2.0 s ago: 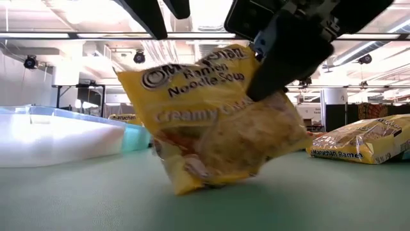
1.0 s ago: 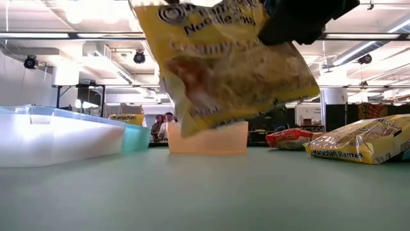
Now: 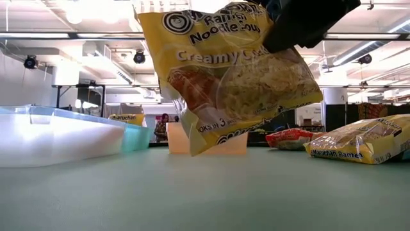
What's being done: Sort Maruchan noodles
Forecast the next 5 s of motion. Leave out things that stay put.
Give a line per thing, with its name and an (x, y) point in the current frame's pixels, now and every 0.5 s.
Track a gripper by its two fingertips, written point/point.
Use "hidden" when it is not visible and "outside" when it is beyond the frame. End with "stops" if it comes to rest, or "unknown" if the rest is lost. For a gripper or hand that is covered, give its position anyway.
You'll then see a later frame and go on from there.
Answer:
yellow ramen packet: (228, 76) (231, 78) (222, 74) (195, 33) (193, 26) (196, 26) (199, 37) (180, 52) (151, 68) (118, 87) (119, 111)
robot's left gripper: outside (125, 2)/outside (180, 17)/outside (188, 21)/outside (190, 16)/outside (190, 11)/outside (194, 20)/(197, 8) (195, 48)/(199, 42) (150, 59)/(153, 57) (118, 82)/(120, 82) (119, 112)/(120, 112)
robot's right gripper: (267, 49)/(255, 63) (264, 48)/(255, 65) (256, 48)/(247, 63) (229, 18)/(221, 34) (222, 2)/(215, 17) outside/(216, 18) outside/(250, 16) (336, 5)/(311, 26) (312, 22)/(294, 35) (284, 75)/(278, 81) (270, 81)/(268, 85)

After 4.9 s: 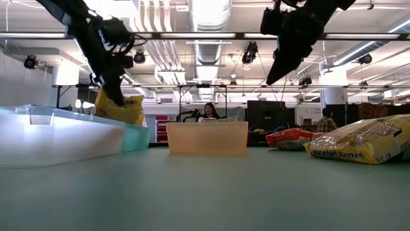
yellow ramen packet: (119, 109) (120, 117) (120, 124) stops
red and orange noodle packet: hidden hidden hidden hidden hidden hidden hidden hidden hidden (10, 110) (15, 101)
robot's left gripper: (120, 105)/(121, 105) (123, 123)/(125, 124) (115, 115)/(119, 119) (115, 103)/(121, 105) (141, 78)/(147, 71) (148, 48)/(156, 32) (100, 42)/(116, 21) outside outside outside outside

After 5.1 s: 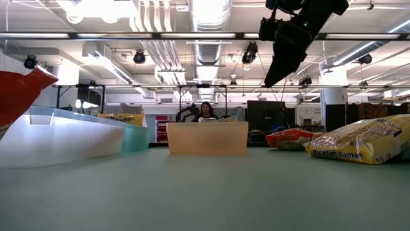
red and orange noodle packet: (17, 99) (17, 100) (30, 109) (76, 140) (97, 153) (108, 148) (155, 141) (179, 140) (184, 140) stops
robot's left gripper: outside outside outside outside (14, 155)/(27, 136) (32, 195)/(46, 181) (99, 177)/(113, 167) (133, 183)/(146, 175) (144, 186)/(153, 180) (145, 186)/(154, 180) (147, 186)/(155, 180)
robot's right gripper: (268, 85)/(268, 88) (255, 76)/(260, 82) (248, 68)/(254, 77) (248, 81)/(255, 94) (233, 96)/(241, 111) (219, 88)/(227, 109) (211, 65)/(216, 91) (203, 72)/(209, 95) (202, 76)/(209, 98) (192, 102)/(200, 123) (193, 118)/(201, 135)

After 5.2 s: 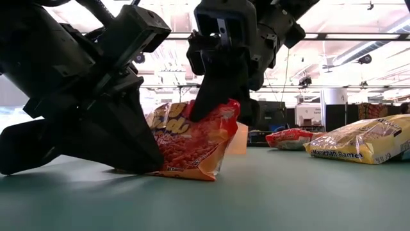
red and orange noodle packet: (184, 140) (194, 137) (204, 135) (208, 127) (205, 134) (202, 142) stops
robot's left gripper: (150, 180)/(158, 173) (148, 122)/(162, 105) (126, 109)/(143, 84) (151, 63)/(161, 36) (164, 88)/(173, 70) (162, 90)/(172, 72) (153, 100)/(162, 89) (165, 95)/(174, 89) (172, 106)/(178, 102) (180, 116)/(182, 110) (184, 127)/(185, 113)
robot's right gripper: (196, 122)/(200, 133) (204, 125)/(204, 125) (227, 109)/(227, 109) (228, 66)/(228, 66) (234, 87)/(234, 87) (237, 120)/(237, 120) (249, 160)/(249, 160) (246, 187)/(246, 187) stops

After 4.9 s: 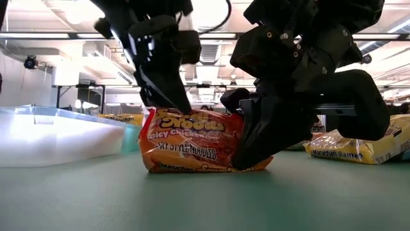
red and orange noodle packet: (201, 141) (202, 143) (201, 143) (196, 135) (168, 106) (94, 84) (59, 86) (42, 112) (46, 118) (47, 119) (49, 131)
robot's left gripper: (186, 124)/(188, 113) (187, 148)/(188, 129) (182, 143)/(182, 132) (177, 131)/(177, 122) (152, 97)/(149, 87) (89, 73)/(84, 67) (55, 77)/(50, 73) (33, 109)/(28, 108) (51, 108)/(45, 109) (63, 94)/(61, 93) (110, 61)/(114, 55)
robot's right gripper: (245, 190)/(245, 190) (246, 191)/(246, 191) (244, 185)/(244, 185) (283, 119)/(283, 119) (307, 124)/(307, 124) (306, 133)/(306, 133) (293, 127)/(293, 127) (292, 127)/(292, 127) (286, 125)/(286, 125) (283, 124)/(283, 124) (310, 118)/(310, 118)

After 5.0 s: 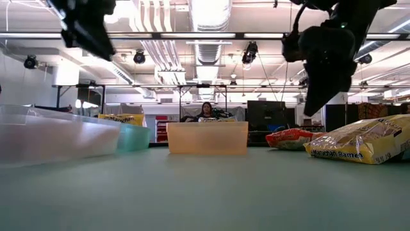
yellow ramen packet: (365, 140) (365, 140) (365, 140) (340, 146) (285, 148) (285, 148) (285, 148) (284, 149) (274, 147) (263, 147) (264, 146)
robot's left gripper: (110, 61)/(114, 55) (148, 58)/(155, 48) (184, 48)/(191, 34) (188, 33)/(194, 16) (186, 28)/(192, 10) (197, 51)/(207, 30) (216, 63)/(229, 41) (216, 62)/(228, 40) (215, 60)/(228, 37) (213, 55)/(225, 31) (209, 61)/(221, 38)
robot's right gripper: (310, 118)/(310, 118) (337, 107)/(337, 107) (379, 120)/(379, 120) (351, 150)/(351, 150) (295, 136)/(295, 136) (302, 110)/(302, 110) (335, 127)/(335, 127) (340, 169)/(340, 169) (296, 156)/(296, 155) (285, 114)/(286, 114) (298, 154)/(299, 154)

